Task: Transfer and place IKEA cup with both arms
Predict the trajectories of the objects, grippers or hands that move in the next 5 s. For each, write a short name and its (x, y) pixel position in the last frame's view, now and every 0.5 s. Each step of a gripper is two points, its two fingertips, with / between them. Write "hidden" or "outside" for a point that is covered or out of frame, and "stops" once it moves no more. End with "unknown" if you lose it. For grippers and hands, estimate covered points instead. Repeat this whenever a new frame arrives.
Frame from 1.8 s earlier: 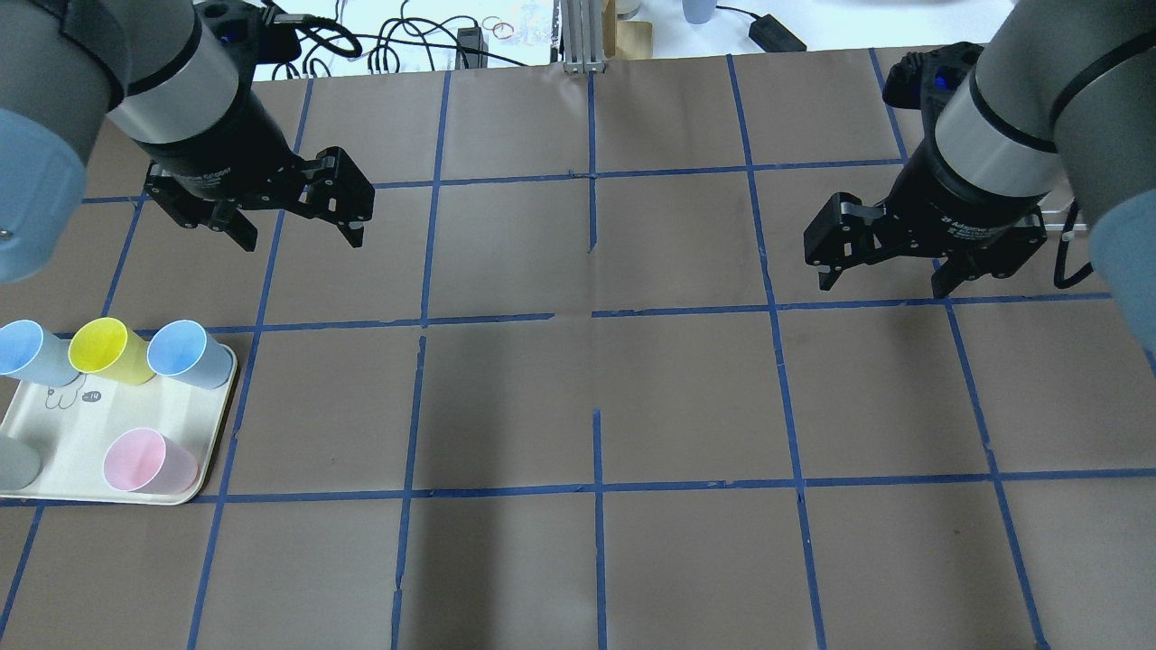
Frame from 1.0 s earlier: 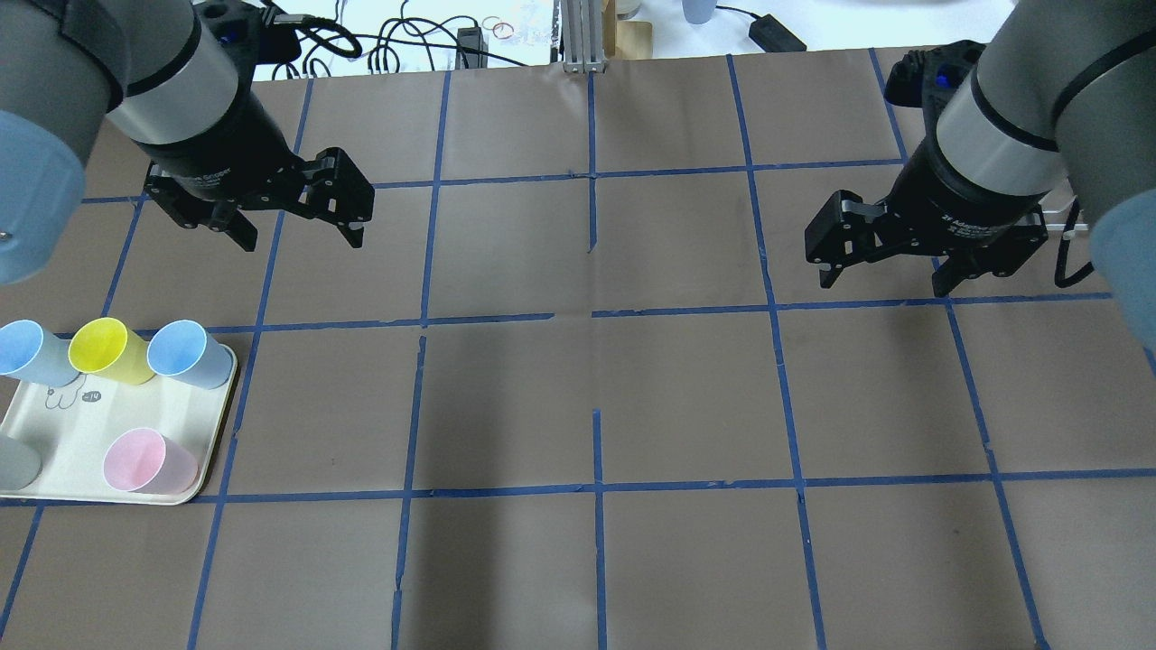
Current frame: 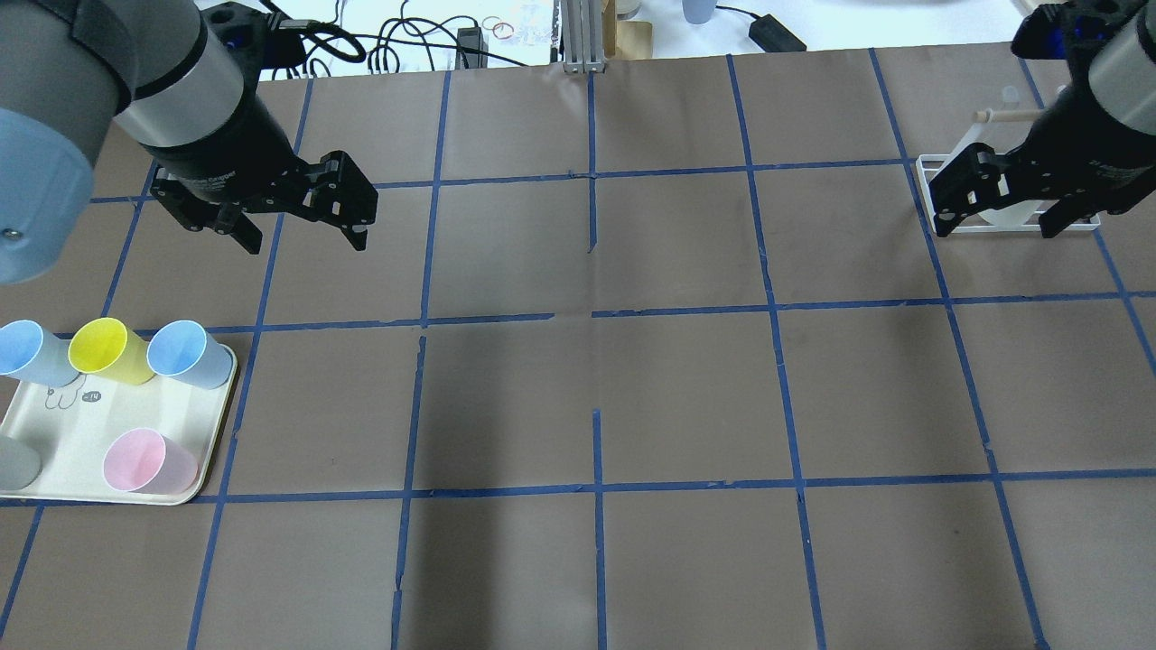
white plastic cup: (1017, 190) (1017, 190) (1017, 190) (1017, 190) (1017, 190) (1017, 190) (1017, 190) (1016, 190) (1015, 190) (1029, 185) (1051, 178)
robot's right gripper: (943, 226)/(1041, 227) (1007, 199)/(1096, 188) (1018, 167)/(1097, 152) (1008, 161)/(1081, 143) (1008, 170)/(1078, 151) (1008, 176)/(1076, 158) (1003, 181)/(1070, 163) (1002, 183)/(1065, 167) (1008, 182)/(1055, 170) (1015, 174)/(1063, 162) (1037, 160)/(1088, 146)

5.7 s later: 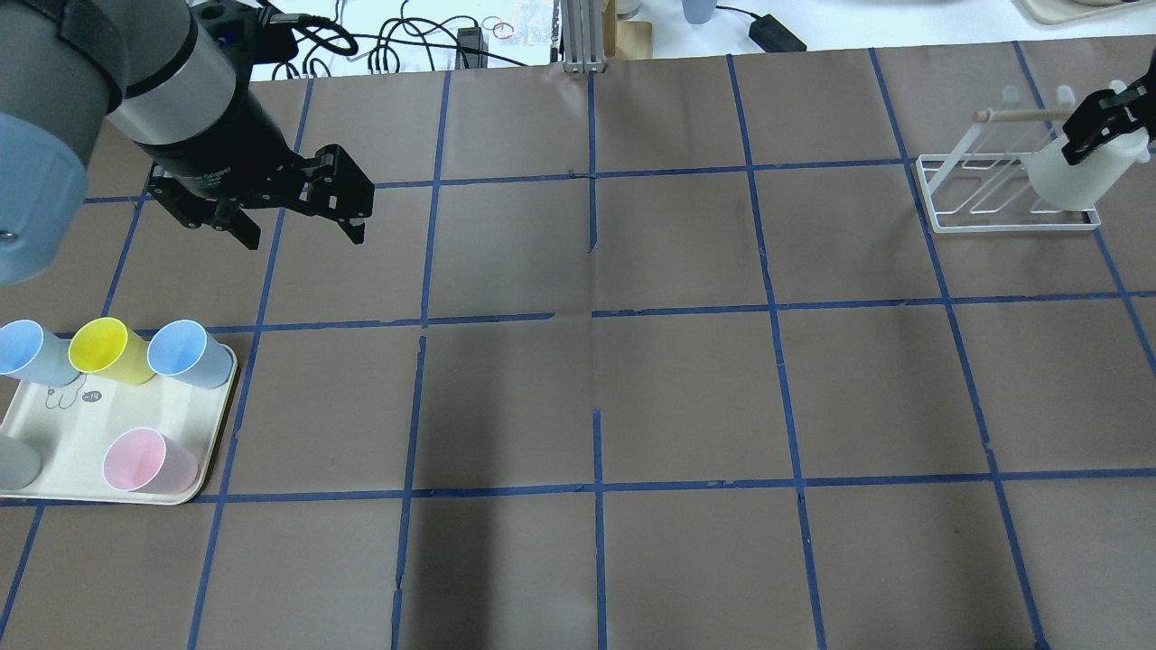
white plastic cup: (1082, 168) (951, 184) (804, 224) (682, 247) (557, 238) (544, 220) (531, 201) (526, 195) (520, 196) (502, 206) (495, 212)
robot's left gripper: (261, 243)/(357, 237) (278, 242)/(370, 230) (252, 238)/(323, 199) (175, 271)/(209, 218) (236, 294)/(230, 228) (368, 289)/(360, 217) (425, 277)/(413, 199) (441, 273)/(426, 199) (462, 256)/(445, 182) (475, 257)/(460, 191) (480, 264)/(467, 200)
robot's right gripper: (1072, 153)/(1133, 138) (940, 165)/(1004, 163) (783, 206)/(848, 215) (659, 221)/(720, 250) (554, 197)/(599, 253) (549, 179)/(572, 248) (548, 164)/(561, 236) (545, 157)/(557, 231) (542, 159)/(553, 232) (520, 171)/(534, 245) (515, 174)/(529, 248)

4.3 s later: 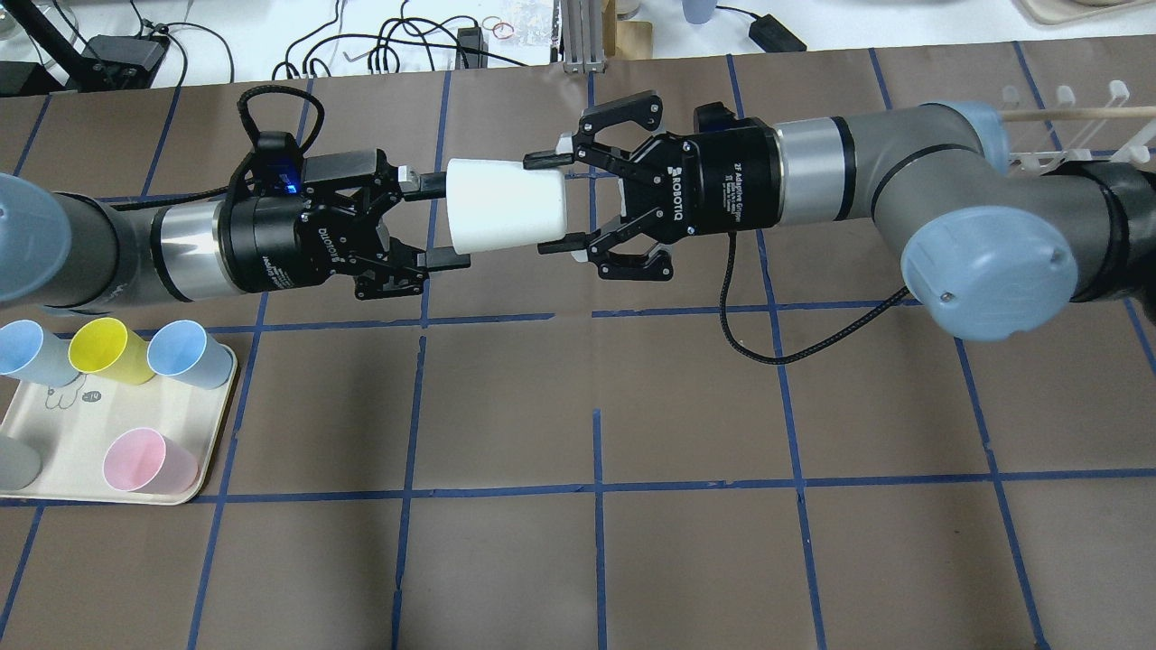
white plastic cup: (506, 204) (496, 211) (495, 212) (497, 214) (489, 217) (462, 222) (436, 227) (376, 254) (240, 326) (107, 396) (32, 426)
robot's left gripper: (471, 254)/(457, 186) (480, 262)/(466, 198) (480, 268)/(466, 202) (489, 253)/(484, 224) (487, 238)/(485, 231) (482, 232)/(481, 229) (469, 228)/(469, 225) (373, 283)/(373, 280) (246, 357)/(247, 356) (84, 400)/(86, 399) outside
robot's right gripper: (527, 168)/(540, 241) (515, 174)/(530, 248) (515, 175)/(529, 249) (515, 176)/(530, 249) (515, 176)/(530, 249) (531, 138)/(549, 246) (641, 90)/(651, 196) (705, 165)/(746, 253) (782, 243)/(853, 310) (796, 285)/(888, 323) (805, 281)/(901, 299)

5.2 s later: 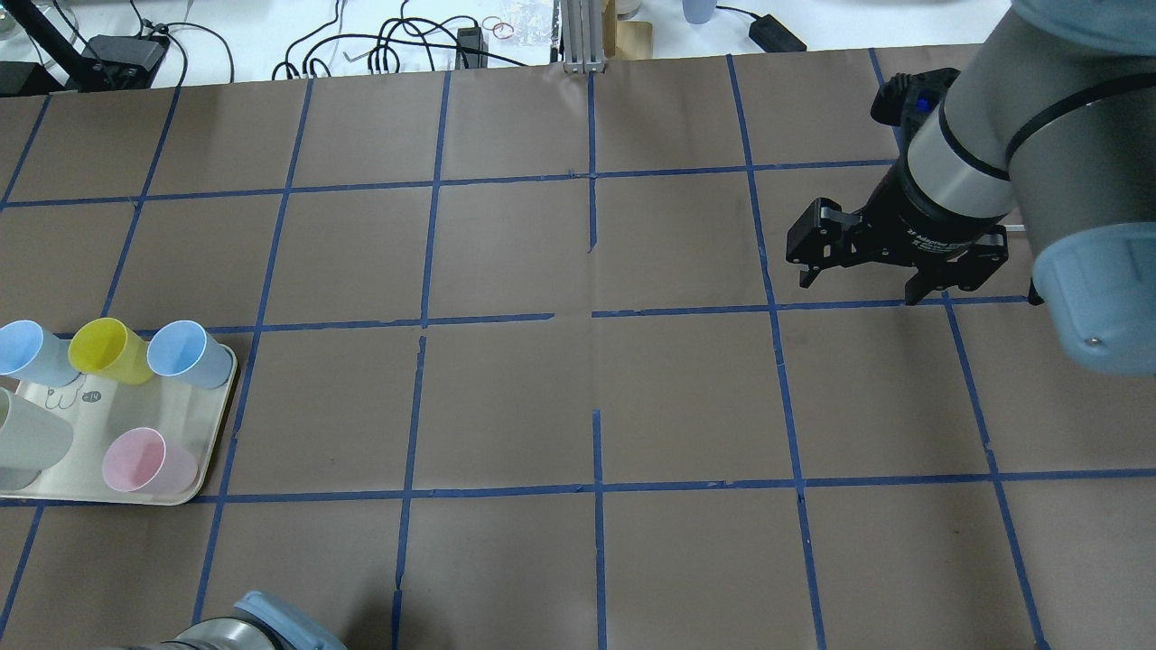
white plastic cup: (18, 433) (25, 443) (38, 451) (49, 455) (55, 458) stops
robot's left gripper: outside outside (14, 442)/(16, 443) (28, 447)/(30, 448) (36, 450)/(38, 451) (39, 451)/(41, 452) (41, 452)/(43, 454) (21, 443)/(50, 461) (4, 434)/(42, 452) outside/(44, 405) (45, 344)/(120, 344)

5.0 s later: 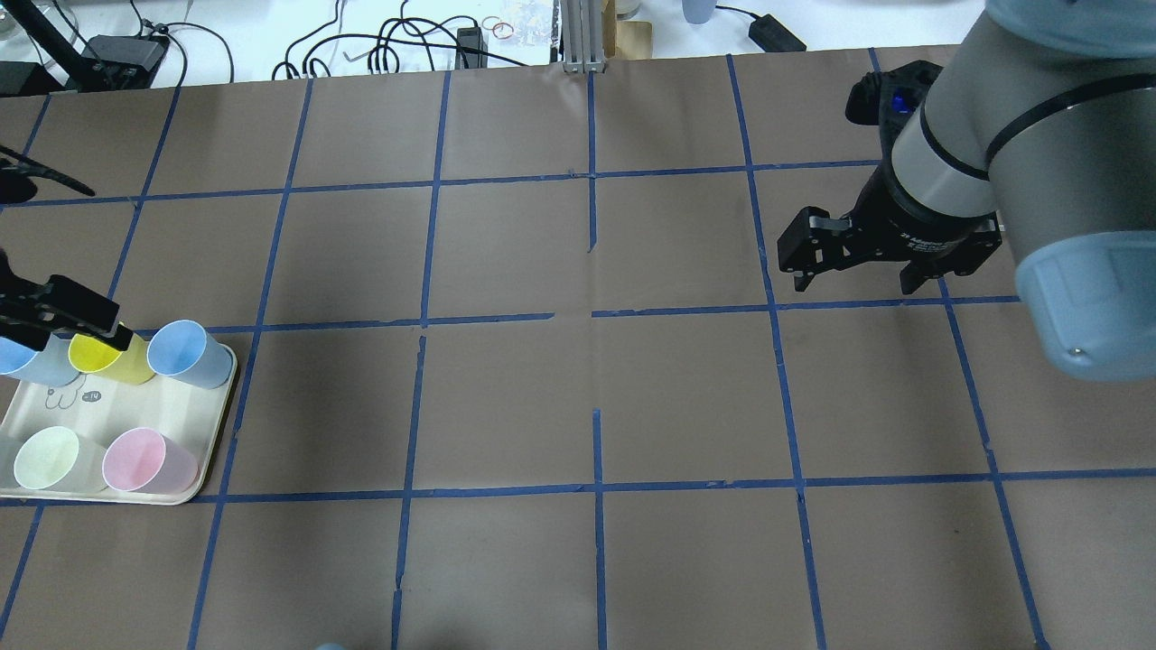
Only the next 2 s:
robot's left gripper: (49, 343)/(126, 343) (176, 318)/(272, 306) (202, 246)/(306, 232) (233, 254)/(331, 247) (222, 261)/(323, 255)

